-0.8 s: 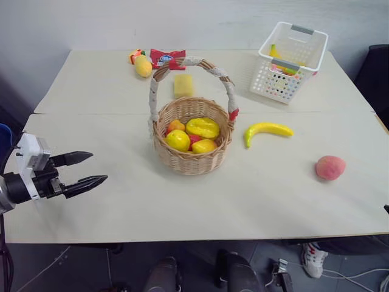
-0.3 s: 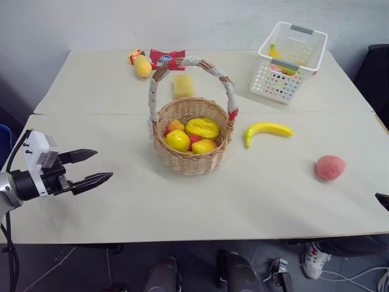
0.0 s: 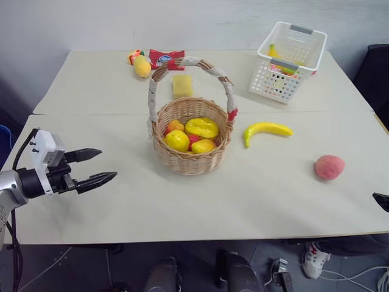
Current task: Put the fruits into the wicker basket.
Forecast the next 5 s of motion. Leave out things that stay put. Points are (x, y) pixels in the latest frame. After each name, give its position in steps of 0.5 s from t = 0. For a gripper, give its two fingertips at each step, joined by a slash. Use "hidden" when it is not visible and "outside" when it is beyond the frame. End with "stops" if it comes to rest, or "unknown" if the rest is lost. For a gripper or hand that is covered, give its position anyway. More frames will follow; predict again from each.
yellow banana: (267, 130) (261, 128) (259, 127) (253, 127) (238, 129) (190, 117) (171, 119) (184, 131) stops
pink peach: (330, 168) (324, 164) (320, 162) (318, 161) (316, 160) (316, 160) (317, 160) (320, 162) (319, 163) (319, 163) (310, 160)
wicker basket with handle: (192, 127) (186, 128) (183, 127) (181, 127) (178, 128) (176, 127) (177, 127) (181, 127) stops
left gripper: (102, 151)/(117, 173) (134, 147)/(142, 175) (159, 137)/(165, 172) (167, 131)/(173, 169) (148, 124)/(158, 160) (123, 117)/(136, 151) (131, 116)/(143, 152) (161, 121)/(165, 160) (184, 125)/(182, 166) (187, 127)/(187, 168) (183, 123)/(186, 164)
right gripper: (372, 195)/(388, 177) (318, 158)/(338, 135) (273, 141)/(287, 124) (257, 132)/(266, 121) (249, 134)/(255, 126) (203, 125)/(208, 116) (190, 119)/(196, 107) (294, 163)/(304, 153) (348, 180)/(370, 172) (321, 165)/(343, 162) (295, 158)/(315, 155)

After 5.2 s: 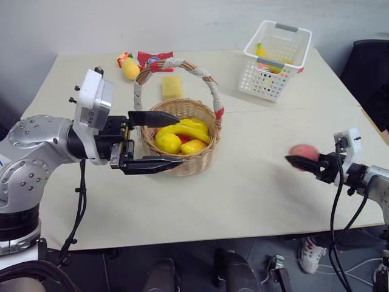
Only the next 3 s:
yellow banana: (183, 131) (176, 131) (176, 131) (172, 130) (188, 124) (258, 109) (299, 127)
pink peach: (304, 158) (196, 122) (181, 130) (196, 129) (214, 125) (287, 123) (322, 148)
wicker basket with handle: (180, 128) (174, 127) (174, 127) (171, 128) (191, 122) (271, 110) (310, 128)
left gripper: (180, 121)/(184, 161) (139, 116)/(148, 150) (137, 113)/(148, 147) (152, 109)/(161, 144) (156, 106)/(165, 141) (175, 102)/(181, 139) (191, 105)/(195, 140)
right gripper: (285, 157)/(306, 153) (179, 133)/(196, 118) (176, 130)/(191, 113) (198, 121)/(217, 110) (220, 105)/(232, 98) (304, 104)/(312, 100) (336, 144)/(349, 139)

